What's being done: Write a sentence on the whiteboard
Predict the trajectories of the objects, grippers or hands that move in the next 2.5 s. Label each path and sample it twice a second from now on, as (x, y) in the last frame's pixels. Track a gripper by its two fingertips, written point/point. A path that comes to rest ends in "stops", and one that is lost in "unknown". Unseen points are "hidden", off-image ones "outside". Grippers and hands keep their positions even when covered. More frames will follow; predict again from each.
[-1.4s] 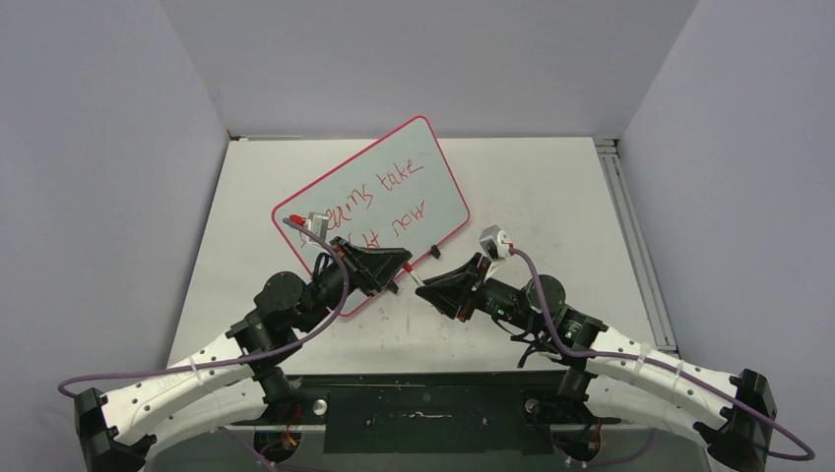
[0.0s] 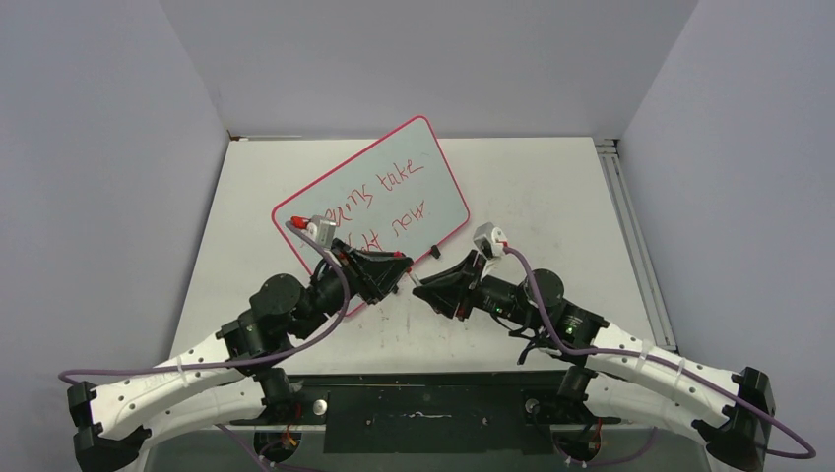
red-capped white marker: (416, 279) (455, 267) (494, 255) (513, 253) (513, 261) (513, 265)
robot's left gripper: (407, 256)/(413, 259) (357, 227)/(391, 240) (304, 227)/(341, 230) (264, 258)/(306, 250) (258, 260)/(301, 251) (235, 264)/(278, 247)
robot's right gripper: (415, 286)/(418, 281) (452, 246)/(457, 245) (509, 243)/(514, 243) (510, 258)/(516, 258) (508, 255)/(529, 257) (531, 220)/(564, 223)

